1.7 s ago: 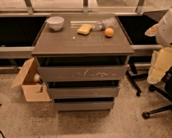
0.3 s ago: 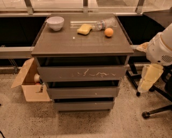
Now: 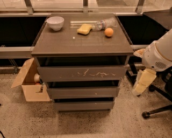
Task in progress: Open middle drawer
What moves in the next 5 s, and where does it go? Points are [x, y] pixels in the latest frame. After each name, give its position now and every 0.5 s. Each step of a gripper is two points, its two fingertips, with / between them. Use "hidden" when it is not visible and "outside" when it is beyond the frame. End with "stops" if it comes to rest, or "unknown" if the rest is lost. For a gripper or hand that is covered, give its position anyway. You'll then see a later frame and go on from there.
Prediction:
robot gripper: [134, 54]/[135, 94] [132, 55]/[134, 95] [123, 63]/[129, 101] [112, 74]/[121, 109] [107, 82]/[115, 114] [105, 87]/[112, 117] [106, 88]/[113, 116] [108, 88]/[114, 114] [108, 86]/[115, 111] [108, 84]/[115, 109] [106, 81]/[114, 105]

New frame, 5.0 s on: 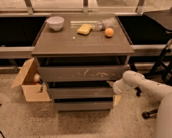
grey middle drawer: [83, 91] [83, 91] [83, 91] [83, 93] [83, 95] [83, 96] [83, 96] [83, 96] [83, 96] [83, 97] [83, 99]
robot gripper: [106, 81]/[114, 105] [103, 83]/[111, 106] [101, 85]/[107, 104] [101, 89]/[103, 101] [100, 93]/[103, 102] [98, 91]/[106, 107] [98, 86]/[109, 111] [98, 90]/[109, 114] [98, 96]/[107, 117] [98, 98]/[103, 113] [98, 102]/[101, 111]

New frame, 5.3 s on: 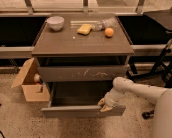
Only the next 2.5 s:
grey middle drawer: [83, 100] [83, 102] [83, 103] stops
robot gripper: [98, 105]/[101, 111] [98, 108]/[101, 114] [98, 110]/[101, 116] [97, 110]/[101, 119] [95, 107]/[105, 124] [96, 101]/[112, 125]

